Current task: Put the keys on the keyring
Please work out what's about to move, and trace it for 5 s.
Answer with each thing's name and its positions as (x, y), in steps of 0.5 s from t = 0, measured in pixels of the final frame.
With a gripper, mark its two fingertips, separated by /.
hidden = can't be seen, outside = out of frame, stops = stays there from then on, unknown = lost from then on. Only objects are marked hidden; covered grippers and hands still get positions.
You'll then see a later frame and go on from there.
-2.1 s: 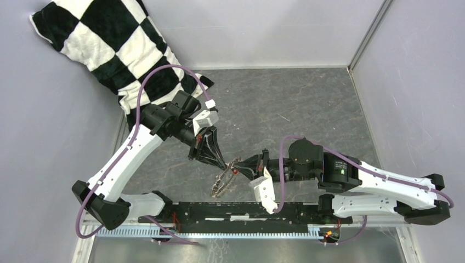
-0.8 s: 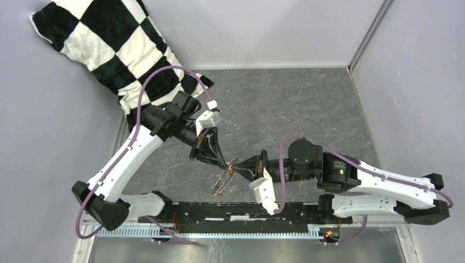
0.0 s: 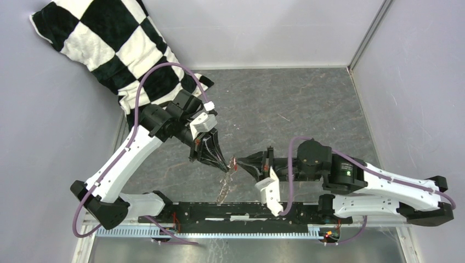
red-headed key: (235, 164) (238, 166) (241, 172) (240, 171) (239, 162) (239, 157) (234, 163) stops

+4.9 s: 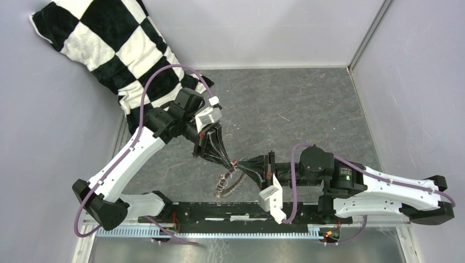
robot's right gripper: (236, 165)/(236, 165) (236, 163)/(236, 163) (235, 162)/(235, 162) (233, 156)/(233, 156) (237, 157)/(237, 157) (237, 161)/(237, 161) stops

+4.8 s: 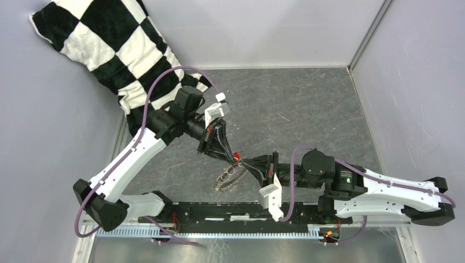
large metal keyring with small rings: (231, 177) (232, 174) (232, 174) (235, 173) (234, 174) (233, 175) (232, 174) (233, 171) (235, 171) (235, 174) (212, 160)
red-headed key: (238, 157) (238, 156) (238, 155) (240, 157) (242, 158) (243, 158) (243, 159) (244, 154) (242, 161) (248, 161) hidden
robot's left gripper: (234, 162)/(234, 162) (235, 161)/(235, 161) (236, 161)/(236, 161) (236, 160)/(236, 160) (237, 160)/(237, 160) (236, 160)/(236, 160) (236, 160)/(236, 160) (237, 159)/(237, 159) (237, 159)/(237, 159) (235, 163)/(235, 163) (212, 154)/(212, 154)
robot's right gripper: (240, 162)/(240, 162) (240, 160)/(240, 160) (241, 159)/(241, 159) (241, 158)/(241, 158) (242, 159)/(242, 159) (242, 162)/(242, 162) (242, 163)/(242, 163) (241, 162)/(241, 162) (241, 160)/(241, 160) (247, 157)/(247, 157) (253, 162)/(253, 162)

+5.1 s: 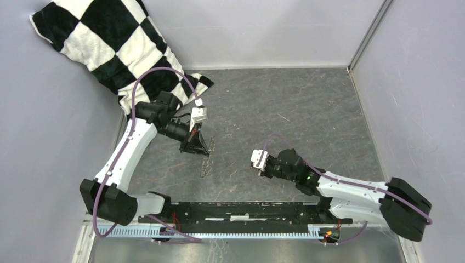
large metal keyring with small rings: (208, 158) (212, 172) (208, 172) (208, 171) (210, 169) (211, 168) (210, 168) (211, 171) (218, 186) (223, 185) (223, 186)
red-headed key: hidden (242, 169) (240, 168) (239, 167) (239, 167) (239, 167) (238, 160) (236, 149) (232, 163) (232, 167) (235, 163)
robot's left gripper: (210, 154)/(210, 154) (208, 161)/(208, 161) (208, 161)/(208, 161) (208, 161)/(208, 161) (208, 161)/(208, 161) (208, 161)/(208, 161) (208, 161)/(208, 161) (213, 161)/(213, 161) (222, 176)/(222, 176) stops
robot's right gripper: (251, 164)/(251, 164) (251, 164)/(258, 152) (249, 164)/(255, 153) (248, 167)/(251, 157) (245, 161)/(246, 157) (243, 164)/(244, 161) (244, 162)/(244, 162) (236, 138)/(236, 138) (233, 162)/(233, 162) (238, 169)/(238, 169) (239, 161)/(239, 161)

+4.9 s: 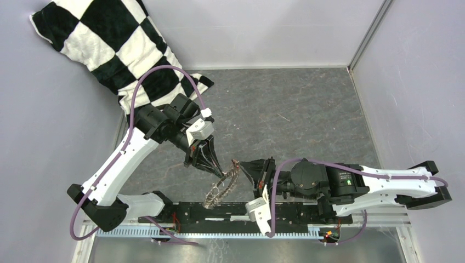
large metal keyring with small rings: (222, 186) (224, 185) (226, 182) (225, 182) (225, 182) (225, 181) (225, 179) (226, 179) (226, 177) (224, 179) (235, 174)
robot's left gripper: (223, 176)/(223, 176) (224, 175)/(224, 175) (226, 173)/(226, 173) (226, 173)/(226, 173) (226, 173)/(226, 173) (226, 170)/(226, 170) (226, 170)/(226, 170) (226, 170)/(226, 170) (226, 168)/(226, 168) (226, 169)/(226, 169) (232, 170)/(232, 170)
robot's right gripper: (238, 164)/(238, 164) (236, 168)/(236, 168) (234, 171)/(234, 171) (231, 170)/(231, 170) (232, 167)/(232, 167) (232, 169)/(232, 169) (231, 168)/(231, 168) (231, 168)/(231, 168) (231, 170)/(231, 170) (232, 167)/(232, 167) (247, 158)/(247, 158)

